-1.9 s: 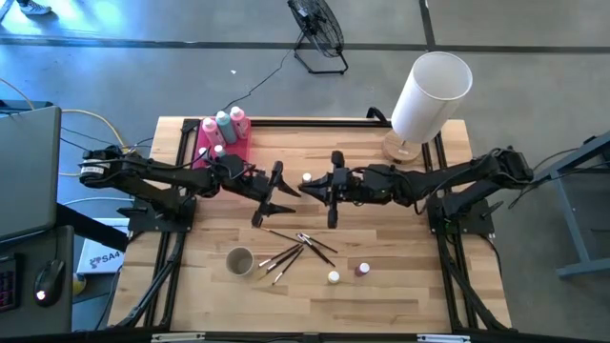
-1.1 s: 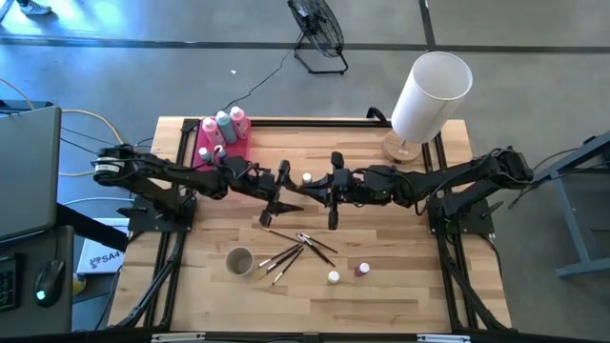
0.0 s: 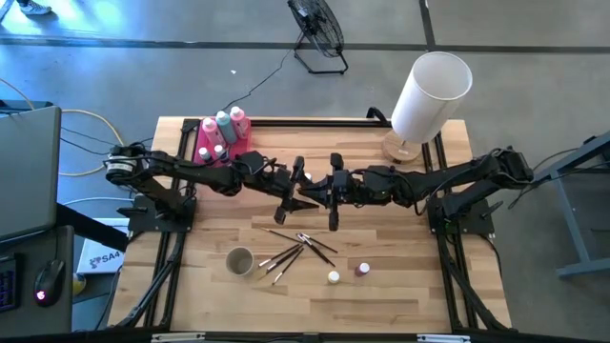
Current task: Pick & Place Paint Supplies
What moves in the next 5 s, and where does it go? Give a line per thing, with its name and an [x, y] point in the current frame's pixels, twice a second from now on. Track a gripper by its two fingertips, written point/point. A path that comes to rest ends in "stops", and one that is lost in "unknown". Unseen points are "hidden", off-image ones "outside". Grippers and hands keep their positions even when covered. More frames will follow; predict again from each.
black-handled paintbrush: [315, 197] [315, 197] [315, 197] [315, 198] [315, 197] [302, 194] [272, 187] [242, 180] [228, 190] [226, 210] [225, 229]
robot's left gripper: [324, 193]/[319, 207] [323, 197]/[321, 202] [322, 198]/[321, 201] [322, 198]/[321, 201] [322, 199]/[321, 201] [311, 181]/[311, 183] [282, 173]/[281, 175] [244, 168]/[244, 170] [226, 184]/[226, 186] [233, 212]/[232, 214] [231, 233]/[230, 235]
robot's right gripper: [301, 191]/[301, 191] [301, 191]/[301, 191] [301, 190]/[301, 190] [301, 191]/[301, 190] [307, 190]/[309, 178] [338, 184]/[339, 173] stops

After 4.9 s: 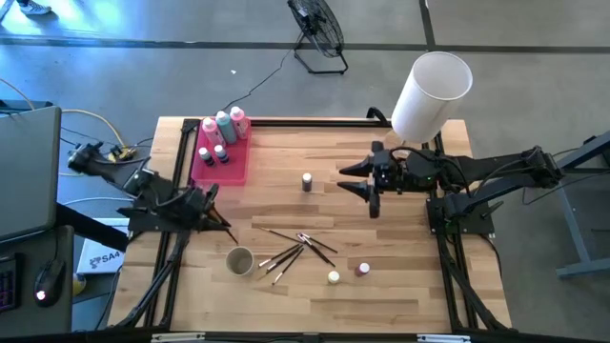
black-handled paintbrush: [224, 227] [230, 240] [236, 251] [239, 256] [239, 258] [240, 258] [247, 261] stops
robot's left gripper: [231, 229]/[230, 231] [236, 243]/[236, 246] [247, 253]/[246, 255] [249, 254]/[249, 256] [250, 255]/[249, 258] [250, 253]/[250, 257] [253, 245]/[252, 256] [251, 232]/[249, 246] [251, 229]/[249, 243] [251, 231]/[249, 245] [257, 206]/[259, 220]
robot's right gripper: [338, 182]/[340, 172] [338, 180]/[340, 170] [335, 183]/[337, 173] [327, 189]/[329, 180] [327, 189]/[329, 179] [327, 195]/[328, 186] [327, 196]/[328, 187] [327, 196]/[328, 187] [329, 199]/[330, 189] [332, 206]/[333, 197] [333, 205]/[333, 194]

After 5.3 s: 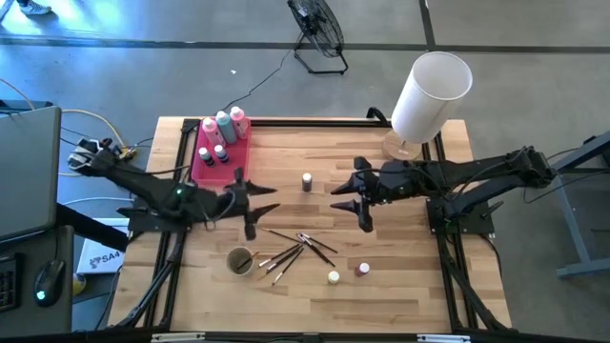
robot's left gripper: [278, 191]/[280, 204] [280, 187]/[282, 199] [278, 192]/[279, 205] [276, 195]/[277, 207] [277, 198]/[277, 210] [276, 205]/[275, 217] [271, 201]/[271, 214] [257, 192]/[258, 204] [249, 188]/[250, 200] [247, 183]/[249, 194] [245, 178]/[248, 190]
robot's right gripper: [331, 204]/[331, 194] [322, 197]/[323, 187] [317, 200]/[318, 190] [317, 202]/[318, 192] [317, 202]/[318, 192] [323, 217]/[322, 207] [322, 215]/[321, 205] [319, 206]/[319, 196] [303, 213]/[305, 203] [297, 218]/[301, 210] [298, 230]/[302, 223]

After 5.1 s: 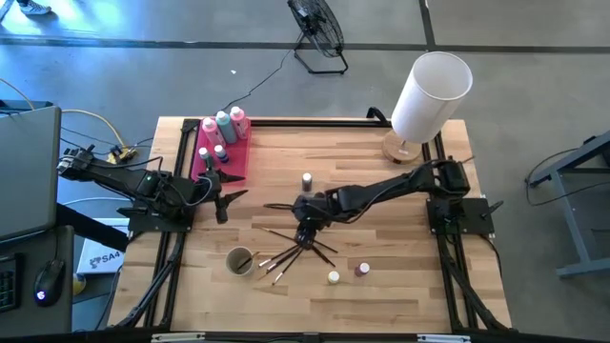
black-handled paintbrush: [319, 243] [319, 243] [319, 243] [319, 243] [319, 243] [319, 243] [321, 240] [323, 235] [326, 231] [329, 226] [329, 226]
robot's right gripper: [298, 232]/[302, 225] [299, 234]/[304, 227] [293, 237]/[297, 229] [293, 239]/[297, 231] [304, 233]/[307, 225] [305, 237]/[309, 229] [313, 237]/[317, 228] [305, 232]/[308, 224] [308, 222]/[313, 215] [310, 221]/[315, 214] [314, 220]/[317, 215]

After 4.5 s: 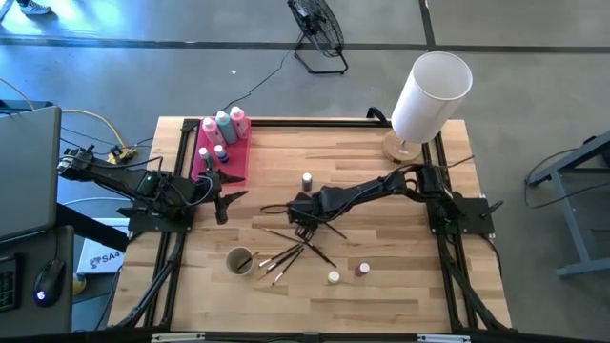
black-handled paintbrush: [329, 226] [329, 226] [330, 227] [330, 221] [323, 213] [305, 204] [287, 194] stops
robot's left gripper: [246, 179]/[248, 191] [246, 179]/[248, 191] [246, 180]/[248, 191] [246, 179]/[248, 191] [246, 179]/[248, 191] [251, 184]/[253, 196] [269, 190]/[269, 203] [280, 184]/[280, 196] [281, 195]/[279, 207] [287, 191]/[286, 203] [287, 193]/[286, 201]
robot's right gripper: [310, 221]/[315, 214] [314, 220]/[317, 215] [317, 218]/[317, 217] [316, 216]/[316, 216] [303, 206]/[303, 206] [284, 186]/[284, 186] [273, 186]/[273, 186] stops

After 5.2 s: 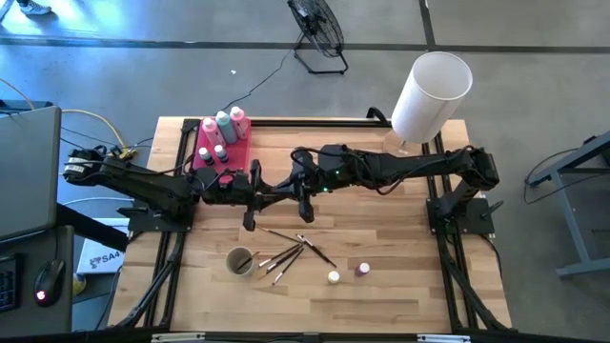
black-handled paintbrush: [285, 196] [285, 196] [286, 197] [271, 193] [255, 201] [239, 212] [230, 222] [233, 241] [237, 250] [239, 257] [239, 257]
robot's left gripper: [287, 194]/[287, 196] [287, 194]/[287, 196] [287, 194]/[287, 196] [273, 189]/[273, 191] [245, 185]/[245, 187] [239, 209]/[239, 210] [233, 217]/[233, 218] [235, 237]/[235, 237] [243, 245]/[243, 246] [244, 250]/[245, 251] [244, 249]/[244, 253]
robot's right gripper: [274, 191]/[274, 191] [274, 191]/[274, 191] [274, 192]/[274, 184] [306, 185]/[306, 173] [336, 181]/[337, 178] [351, 186]/[351, 186] [346, 197]/[346, 196] [346, 201]/[346, 201] stops

